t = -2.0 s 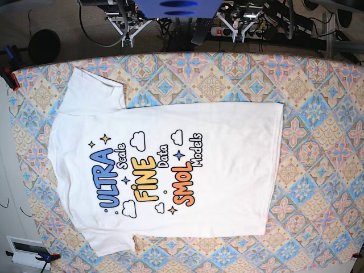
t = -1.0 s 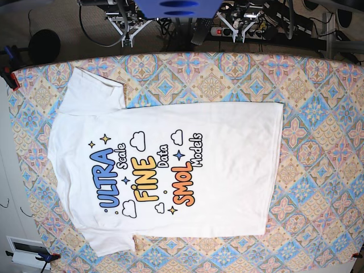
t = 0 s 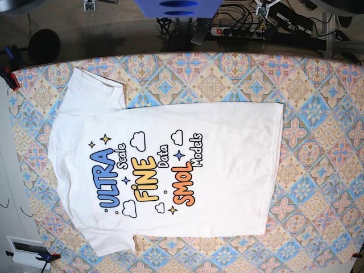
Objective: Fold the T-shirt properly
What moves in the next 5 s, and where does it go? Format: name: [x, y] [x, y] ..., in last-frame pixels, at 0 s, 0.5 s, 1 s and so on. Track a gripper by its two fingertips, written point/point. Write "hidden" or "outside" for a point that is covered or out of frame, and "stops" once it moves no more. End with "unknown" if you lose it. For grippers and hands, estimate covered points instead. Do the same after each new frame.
robot's left gripper: outside [264, 8]/[263, 8] [265, 47]/[264, 47] [277, 92]/[270, 96] [276, 100]/[269, 107] [272, 106]/[266, 114] [260, 107]/[260, 107] [263, 102]/[262, 103] stops
robot's right gripper: outside [63, 14]/[62, 14] [63, 39]/[63, 39] [65, 64]/[65, 64] [66, 68]/[65, 68] [65, 68]/[65, 67] [68, 86]/[57, 84] [79, 90]/[70, 86] [84, 87]/[76, 83] [86, 82]/[78, 78] [89, 82]/[81, 79]

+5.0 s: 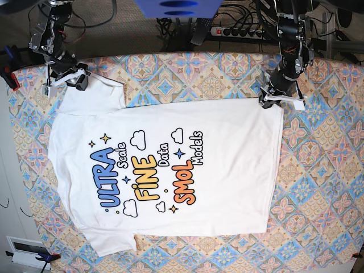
white printed T-shirt: [160, 165] [160, 165] [160, 165] [161, 165] [161, 164] [161, 164] [161, 161] [160, 152] [159, 135] [158, 128] [158, 141]
robot's left gripper: [263, 102]/[262, 102] [262, 102]/[262, 103] [262, 102]/[262, 103] [262, 100]/[262, 101] [262, 101]/[262, 101] [262, 100]/[262, 101] [263, 100]/[262, 100] [265, 91]/[264, 91] [264, 66]/[263, 66] [264, 60]/[264, 60] [266, 95]/[266, 95]
robot's right gripper: [89, 82]/[81, 79] [82, 82]/[74, 79] [86, 79]/[78, 76] [90, 77]/[86, 76] [78, 80]/[70, 77] [82, 76]/[74, 72] [101, 80]/[93, 78] [87, 62]/[86, 62] [77, 43]/[76, 43] [69, 41]/[68, 41] [70, 84]/[69, 84]

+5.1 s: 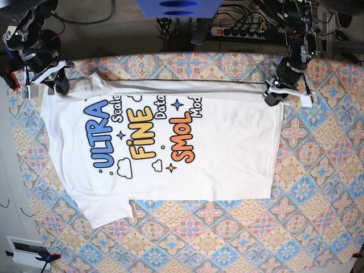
robot's left gripper: [267, 102]/[267, 102] [267, 117]/[267, 118] [268, 123]/[267, 123] [276, 118]/[271, 125] [280, 97]/[275, 104] [278, 87]/[274, 93] [276, 95]/[273, 102] [270, 101]/[269, 102] [269, 100]/[269, 101] [269, 99]/[269, 99] [269, 96]/[269, 97]
robot's right gripper: [70, 86]/[69, 86] [80, 111]/[79, 111] [87, 128]/[86, 128] [85, 123]/[77, 123] [71, 103]/[63, 103] [72, 100]/[64, 99] [73, 96]/[65, 96] [70, 85]/[57, 82] [77, 93]/[66, 88] [81, 93]/[71, 88] [76, 98]/[72, 96]

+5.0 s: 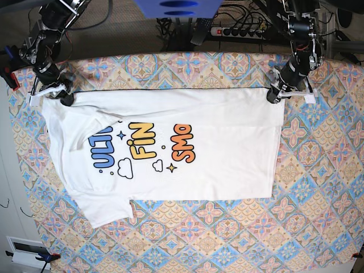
white printed T-shirt: [157, 147] [156, 130] [155, 119] stops
robot's left gripper: [269, 96]/[269, 97] [271, 78]/[271, 79] [271, 65]/[271, 66] [272, 63]/[265, 72] [281, 61]/[275, 70] [308, 82]/[301, 91] [309, 128]/[299, 137] [288, 158]/[277, 166] [275, 157]/[263, 165] [273, 154]/[262, 162] [257, 152]/[256, 153]
robot's right gripper: [76, 98]/[72, 96] [70, 79]/[69, 78] [68, 67]/[67, 67] [68, 68]/[60, 65] [56, 63]/[49, 59] [41, 79]/[33, 76] [57, 111]/[47, 110] [65, 135]/[55, 134] [71, 147]/[61, 146] [70, 144]/[60, 143] [68, 153]/[58, 153]

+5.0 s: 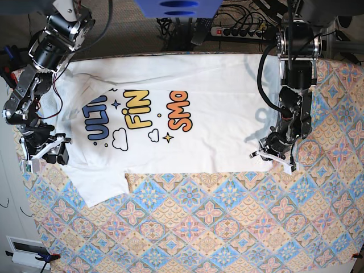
white printed T-shirt: [155, 118] [155, 118] [155, 117] [156, 115] [158, 114] [167, 113] [172, 111] [176, 115] stops
robot's left gripper: [257, 152]/[256, 153] [257, 146]/[256, 146] [264, 142]/[264, 142] [266, 138]/[266, 138] [274, 138]/[273, 138] [291, 140]/[290, 140] [294, 136]/[294, 137] [293, 151]/[293, 151] [286, 150]/[285, 150] [286, 150]/[285, 150] [277, 152]/[277, 153]
robot's right gripper: [68, 153]/[58, 153] [70, 153]/[62, 152] [81, 165]/[72, 165] [71, 161]/[62, 160] [71, 157]/[63, 156] [72, 154]/[64, 154] [81, 151]/[72, 153] [90, 156]/[81, 158] [90, 155]/[81, 157] [100, 149]/[93, 151] [92, 144]/[91, 145]

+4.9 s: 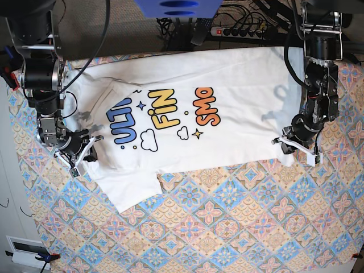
white printed T-shirt: [177, 115] [172, 115] [164, 114] [164, 114] [164, 114] [161, 109] [158, 105] [158, 101] [157, 95] stops
robot's left gripper: [282, 150]/[282, 150] [267, 164]/[267, 164] [263, 151]/[263, 151] [267, 151]/[266, 151] [267, 151]/[266, 151] [269, 149]/[269, 149] [277, 141]/[276, 141] [277, 132]/[277, 132] [276, 116]/[275, 116] [275, 111]/[274, 111] [277, 102]/[270, 103]
robot's right gripper: [94, 148]/[94, 149] [78, 128]/[77, 129] [65, 146]/[57, 149] [78, 139]/[64, 142] [75, 137]/[70, 138] [64, 141]/[63, 142] [49, 133]/[48, 133] [51, 130]/[51, 130] [54, 112]/[53, 112] [55, 107]/[54, 108] [63, 103]/[57, 106]

